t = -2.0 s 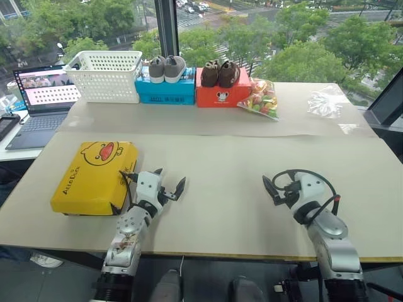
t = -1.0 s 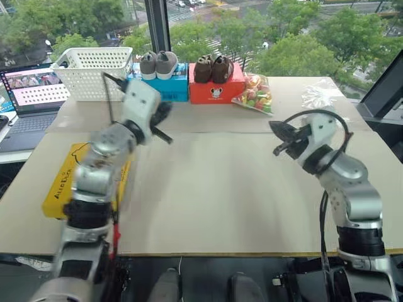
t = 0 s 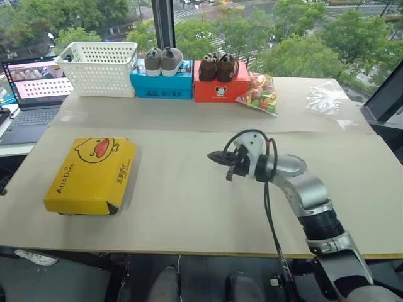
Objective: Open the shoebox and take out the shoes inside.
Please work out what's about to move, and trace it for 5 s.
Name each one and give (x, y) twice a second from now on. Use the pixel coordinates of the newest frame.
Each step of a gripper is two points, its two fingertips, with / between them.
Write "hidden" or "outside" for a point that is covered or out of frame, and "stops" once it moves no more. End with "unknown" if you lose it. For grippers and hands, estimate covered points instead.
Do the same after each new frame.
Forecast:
yellow duck shoebox: (91, 176) (95, 176) (128, 173) (163, 175) (173, 179) (181, 183) (202, 186) (202, 186) (200, 186) (190, 174) (177, 177)
left gripper: outside (68, 174)/(70, 177) (104, 170)/(105, 173) (141, 161)/(142, 163) (139, 146)/(143, 153) (137, 151)/(149, 175) (161, 155)/(169, 182) (145, 131)/(150, 163) (130, 143)/(133, 176) (111, 123)/(118, 159) (107, 115)/(116, 153)
right gripper: (207, 155)/(208, 154) (223, 156)/(224, 155) (218, 155)/(219, 154) (224, 155)/(225, 154) (249, 157)/(250, 155) (256, 162)/(256, 161) (256, 163)/(256, 162) (257, 178)/(258, 177) (232, 196)/(233, 194) (205, 147)/(205, 145) (187, 151)/(182, 142)

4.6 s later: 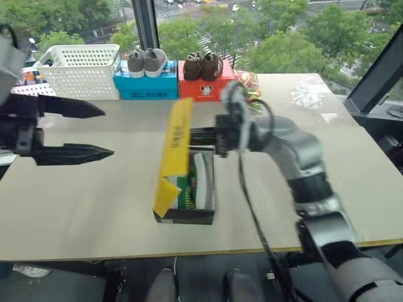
yellow duck shoebox: (184, 174) (176, 177) (167, 181) (161, 183) (160, 183) (159, 184) (152, 185) (147, 183) (144, 179) stops
green shoe with white sole: (198, 181) (197, 181) (196, 181) (195, 181) (194, 181) (193, 181) (188, 183) (179, 182) (168, 177) (160, 166) (153, 141)
green shoe with white sole: (179, 183) (178, 183) (177, 183) (176, 182) (175, 183) (173, 183) (166, 184) (157, 181) (147, 176) stops
left gripper: (106, 114)/(115, 152) (107, 116)/(117, 153) (108, 118)/(119, 153) (109, 120)/(122, 154) (104, 122)/(118, 156) (99, 124)/(115, 159) stops
right gripper: (177, 138)/(177, 135) (190, 154)/(184, 143) (202, 170)/(190, 151) (211, 182)/(193, 158) (205, 184)/(190, 165) (198, 186)/(188, 172) (192, 187)/(183, 176) (183, 183)/(177, 172) (174, 175)/(170, 165) (168, 162)/(165, 152) (161, 136)/(163, 123)

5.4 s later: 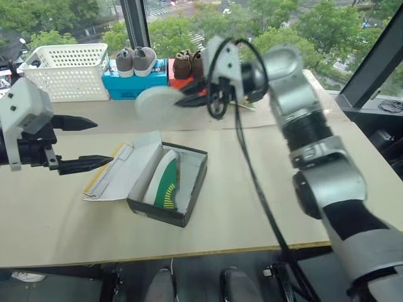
yellow duck shoebox: (152, 181) (152, 181) (150, 181) (152, 181) (152, 181) (149, 181) (148, 183) (150, 186) (161, 178) stops
green shoe with white sole: (162, 109) (272, 127) (283, 150) stops
green shoe with white sole: (162, 182) (161, 182) (159, 182) (161, 182) (161, 182) (159, 183) (159, 184) (162, 181) (158, 154) (178, 113) (295, 161)
left gripper: (98, 125)/(114, 159) (106, 123)/(120, 156) (108, 124)/(122, 157) (103, 130)/(117, 160) (88, 135)/(104, 167) (82, 139)/(100, 172) (83, 139)/(101, 171) (88, 134)/(105, 167) (92, 133)/(108, 165) (103, 131)/(117, 163) (122, 136)/(133, 165)
right gripper: (174, 104)/(179, 91) (272, 135)/(272, 126) (279, 159)/(277, 149) (185, 143)/(180, 109) (174, 178)/(152, 155) (172, 181)/(153, 162) (170, 182)/(156, 170) (170, 171)/(159, 159) (167, 142)/(158, 129) (196, 106)/(193, 89) (309, 157)/(310, 145)

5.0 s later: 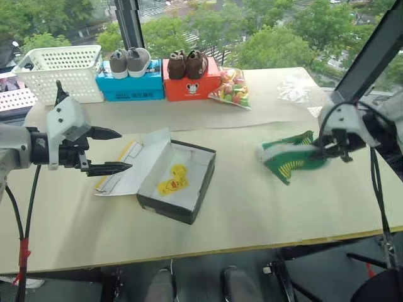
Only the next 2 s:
green shoe with white sole: (295, 161) (286, 174) (279, 172) (278, 168) (280, 167)
left gripper: (122, 136)/(133, 165) (117, 140)/(129, 169) (115, 137)/(128, 167) (115, 133)/(130, 162) (114, 119)/(132, 146)
right gripper: (309, 157)/(310, 145) (296, 172)/(296, 161) (286, 152)/(289, 131) (285, 107)/(296, 84) (286, 110)/(295, 87)

